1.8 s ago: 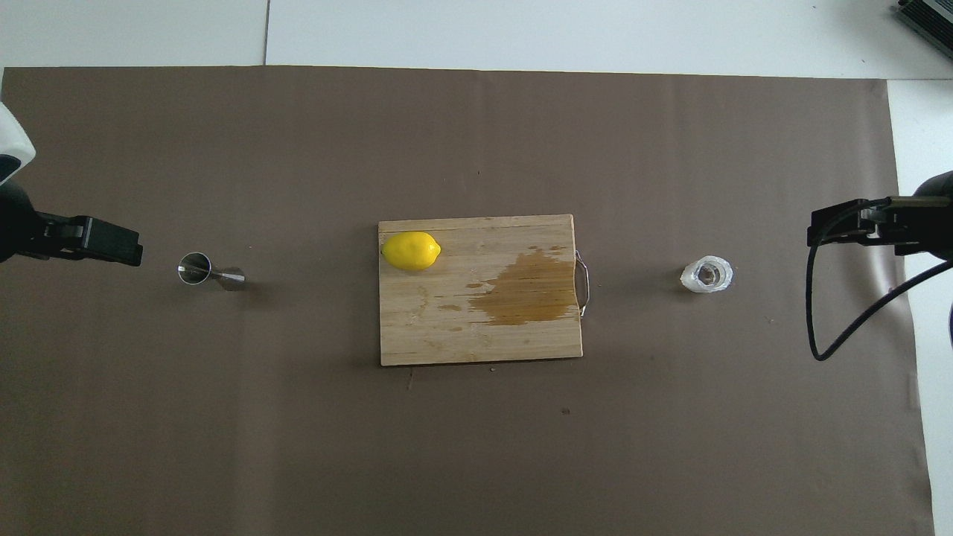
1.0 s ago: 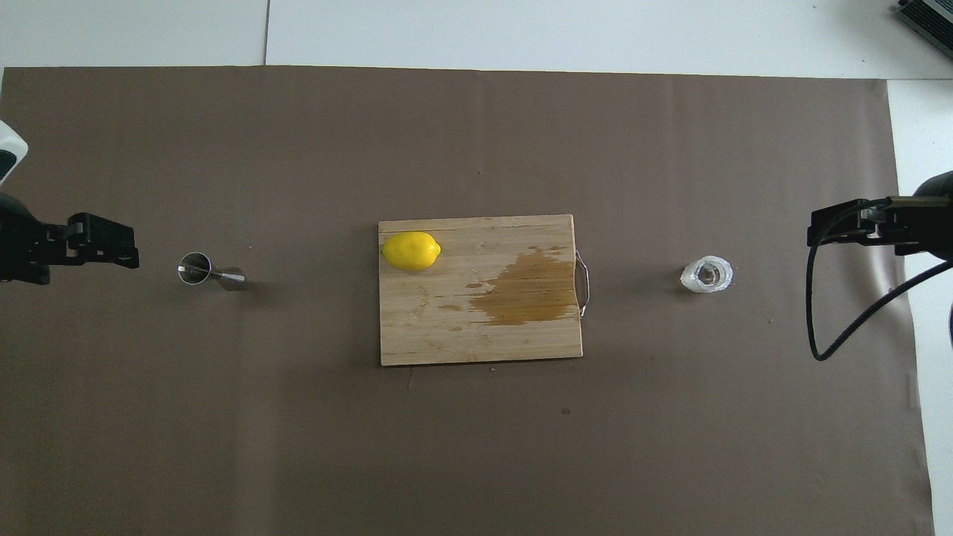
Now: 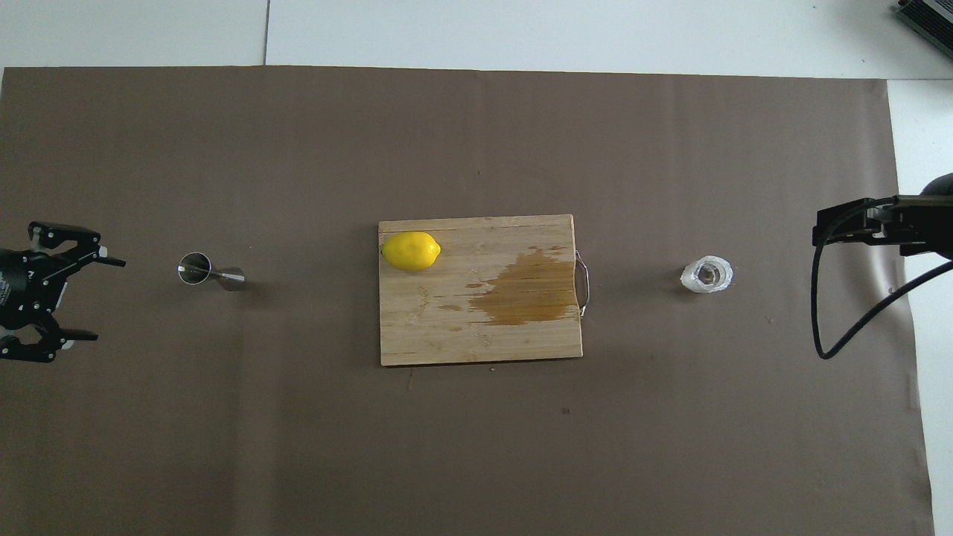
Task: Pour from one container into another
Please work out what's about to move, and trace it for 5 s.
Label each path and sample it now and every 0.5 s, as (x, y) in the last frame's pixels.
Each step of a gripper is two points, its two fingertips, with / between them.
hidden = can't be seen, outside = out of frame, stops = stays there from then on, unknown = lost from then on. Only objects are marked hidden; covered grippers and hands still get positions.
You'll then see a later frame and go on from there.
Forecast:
robot's left gripper: (111, 259)/(84, 327) (81, 248)/(98, 314) (117, 250)/(153, 300) (155, 260)/(191, 306) (157, 256)/(199, 298) (168, 255)/(211, 294) (166, 256)/(210, 294) (165, 254)/(211, 292) (177, 254)/(219, 288) stops

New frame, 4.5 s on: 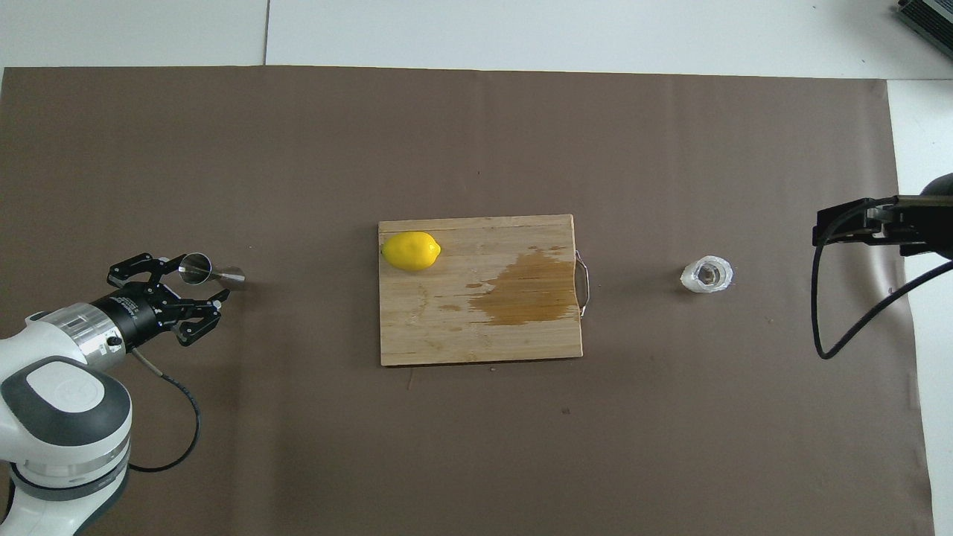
steel jigger: (211, 272) (211, 272) (211, 272) (211, 272) (211, 272) (221, 245) (302, 229) (422, 261) (500, 282) (527, 291) (540, 293)
robot's left gripper: (180, 255)/(219, 286) (182, 256)/(217, 283) (177, 249)/(212, 276) (178, 248)/(212, 274) (183, 250)/(208, 269) (187, 223)/(213, 243) (272, 195)/(297, 221) (404, 230)/(428, 259) (499, 263)/(518, 292) (519, 267)/(537, 296) (535, 270)/(549, 299)

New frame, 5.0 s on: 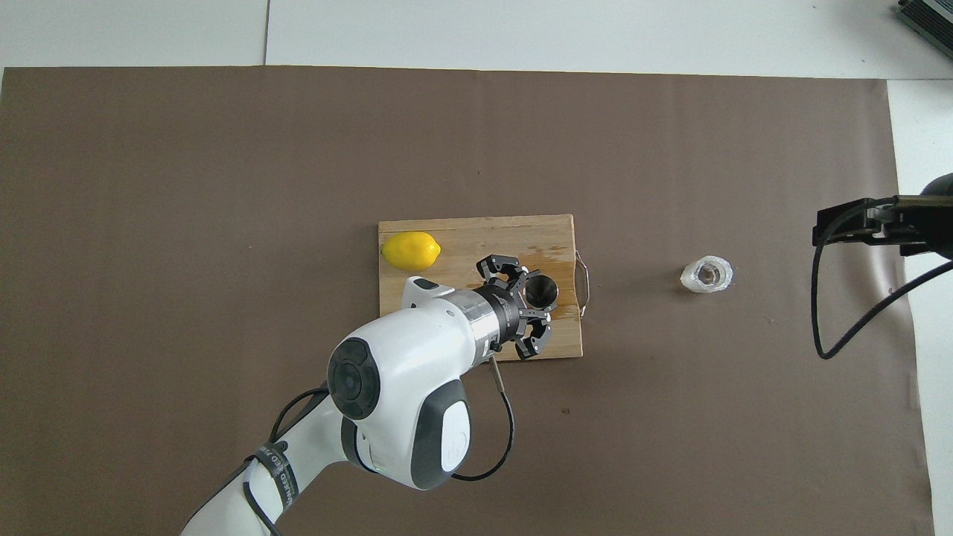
robot's left gripper: (534, 270)/(549, 299) (533, 272)/(546, 300) (530, 269)/(546, 307) (528, 252)/(550, 308) (474, 208)/(488, 272) (380, 157)/(384, 226) (289, 143)/(268, 210) (214, 150)/(170, 205) (186, 181)/(119, 208) (171, 223)/(92, 229) (179, 236)/(100, 243)
robot's right gripper: (903, 244)/(820, 236) (903, 244)/(820, 236) (903, 244)/(820, 236) (903, 244)/(820, 236) (903, 244)/(820, 236) (903, 244)/(820, 236) (903, 244)/(820, 236) (903, 245)/(820, 236) (895, 255)/(813, 250) (854, 259)/(795, 301) (795, 253)/(773, 315)

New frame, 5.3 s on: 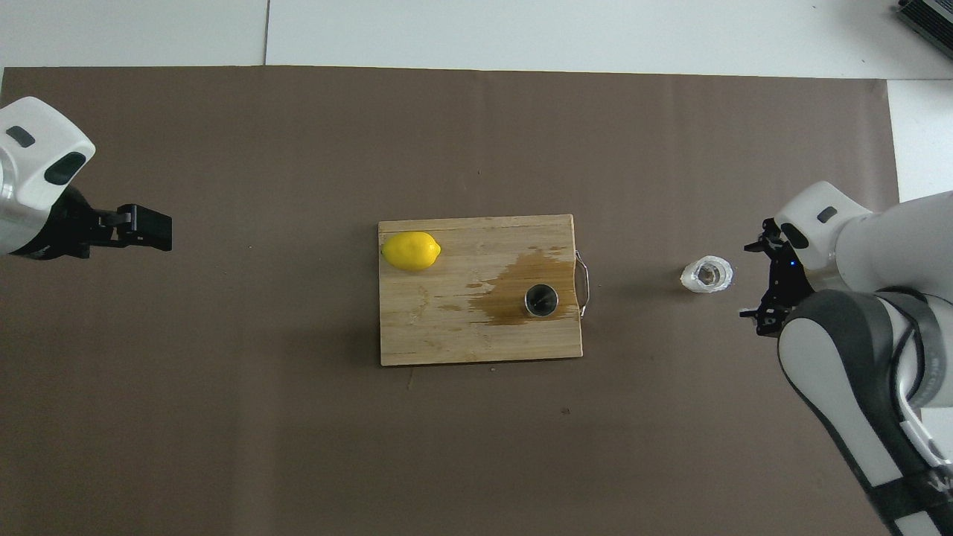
small clear glass: (707, 275) (707, 275) (707, 275) (706, 276) (704, 279) (687, 276) (644, 263) (612, 263) (587, 264) hidden hidden
robot's left gripper: (158, 239)/(79, 246) (130, 251)/(43, 254) (143, 256)/(60, 259) stops
robot's right gripper: (746, 249)/(744, 310) (722, 238)/(731, 293) (717, 253)/(728, 304) (701, 255)/(711, 306) (697, 262)/(702, 302) (689, 263)/(690, 291) (637, 247)/(633, 277) (614, 243)/(609, 274) (591, 246)/(588, 279) (584, 252)/(587, 285) (583, 252)/(587, 285)

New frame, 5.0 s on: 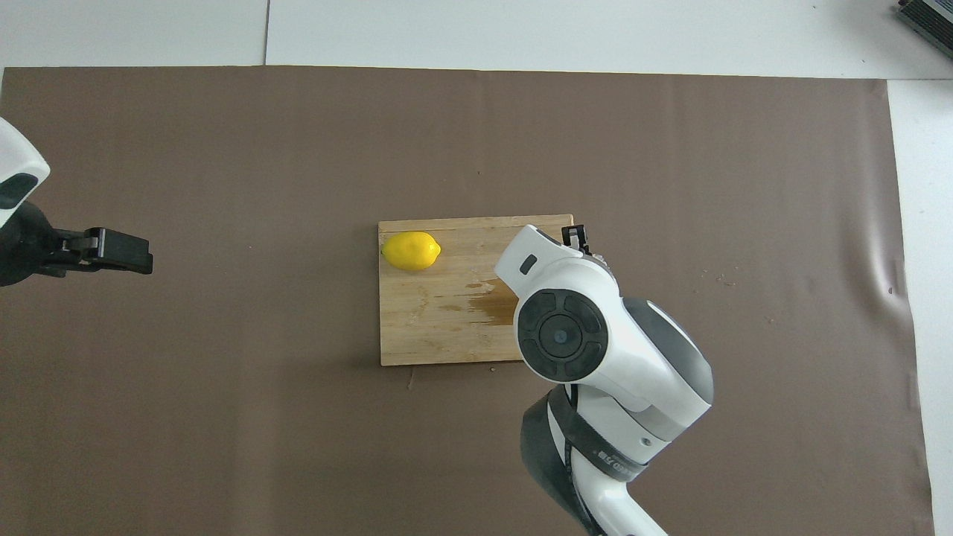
robot's right gripper: (582, 252)/(586, 285) (587, 251)/(594, 283) (585, 254)/(595, 286) (582, 258)/(594, 288) (581, 266)/(594, 296) (597, 264)/(611, 295) (593, 250)/(607, 282) (585, 252)/(600, 285) (583, 252)/(597, 284) (584, 246)/(596, 280) (587, 256)/(594, 291)

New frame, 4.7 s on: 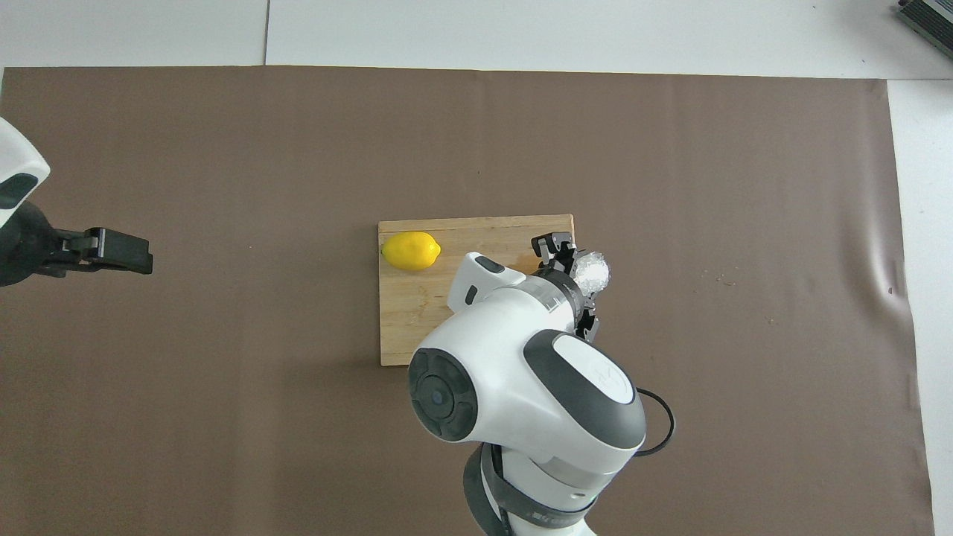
small clear glass: (588, 274) (604, 268) (651, 267) (694, 275) (717, 291) (723, 298) stops
robot's right gripper: (581, 252)/(591, 287) (597, 250)/(601, 284) (646, 256)/(648, 288) (695, 259)/(699, 289) (718, 281)/(722, 309) (718, 272)/(724, 320) (751, 261)/(741, 316) (789, 226)/(751, 278) (812, 233)/(753, 261) (857, 253)/(783, 252) (859, 238)/(774, 237)

